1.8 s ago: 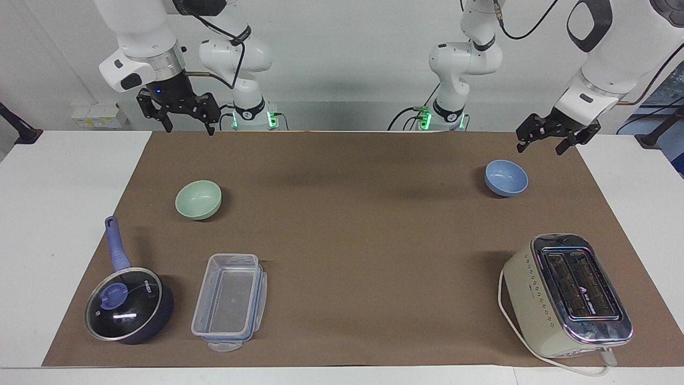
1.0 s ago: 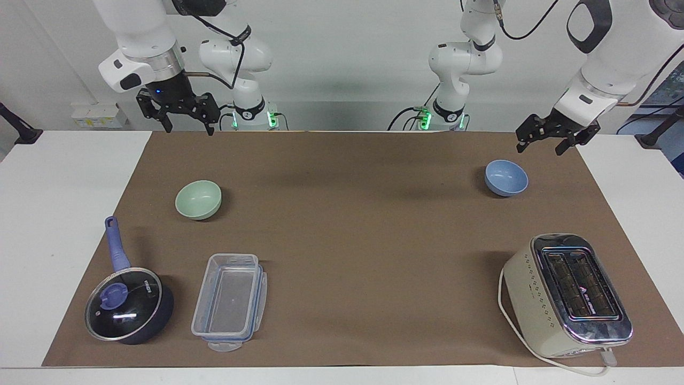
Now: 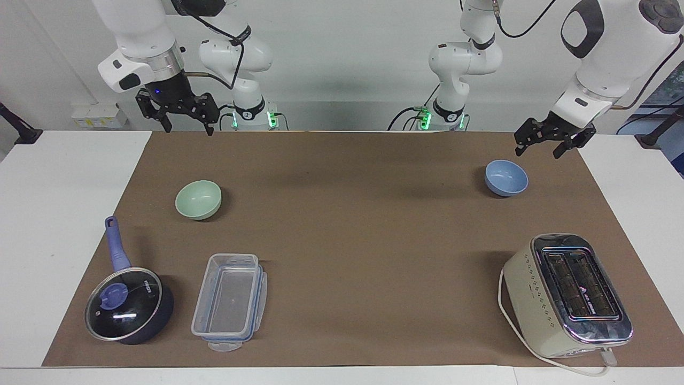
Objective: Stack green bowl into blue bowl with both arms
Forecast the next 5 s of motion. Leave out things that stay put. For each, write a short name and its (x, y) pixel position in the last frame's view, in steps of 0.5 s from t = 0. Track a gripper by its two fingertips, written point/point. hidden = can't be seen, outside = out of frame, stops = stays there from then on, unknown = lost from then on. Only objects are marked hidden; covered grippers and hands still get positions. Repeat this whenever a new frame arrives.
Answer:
blue bowl: (507, 178) (507, 178) (507, 178) (507, 178) (506, 178) (503, 176) (510, 172) (501, 173) (447, 179) (394, 179) (382, 185)
robot's left gripper: (520, 153)/(555, 155) (524, 158)/(558, 161) (532, 165)/(565, 171) (534, 171)/(564, 179) (516, 174)/(543, 182) (515, 178)/(522, 180) (534, 177)/(535, 177) (524, 176)/(525, 176) (469, 180)/(471, 180) (412, 181)/(413, 181) (390, 191)/(396, 191)

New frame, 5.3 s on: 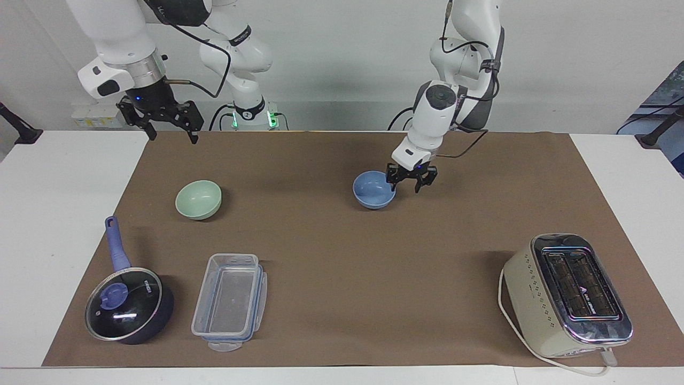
green bowl: (199, 200) (199, 200) (199, 200) (199, 200) (199, 201) (202, 206) (213, 195) (255, 177) (317, 166) (362, 168) (374, 178)
robot's left gripper: (394, 191)/(416, 192) (441, 197)/(471, 198) (489, 187)/(521, 189) (517, 180)/(551, 183) (521, 166)/(557, 169) (522, 154)/(559, 157) stops
robot's right gripper: (155, 138)/(193, 141) (143, 163)/(179, 166) (152, 194)/(183, 197) (159, 205)/(188, 208) (167, 206)/(193, 208) (181, 209)/(186, 209) (182, 200)/(184, 200) (230, 177)/(231, 177) (297, 169)/(299, 169) (340, 171)/(342, 170) (353, 182)/(355, 181)

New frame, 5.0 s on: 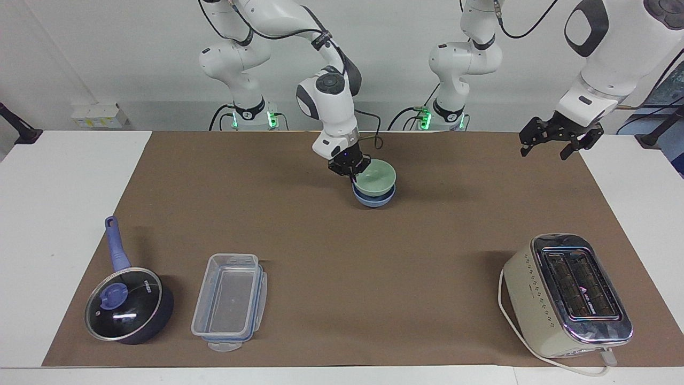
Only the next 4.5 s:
robot's right gripper: (353, 181)/(354, 181) (354, 185)/(355, 185) (353, 188)/(355, 188) (344, 188)/(364, 185) (297, 176)/(328, 176) (220, 150)/(256, 152) (181, 128)/(221, 133) (181, 125)/(220, 129) (176, 124)/(214, 129) (178, 129)/(216, 134)

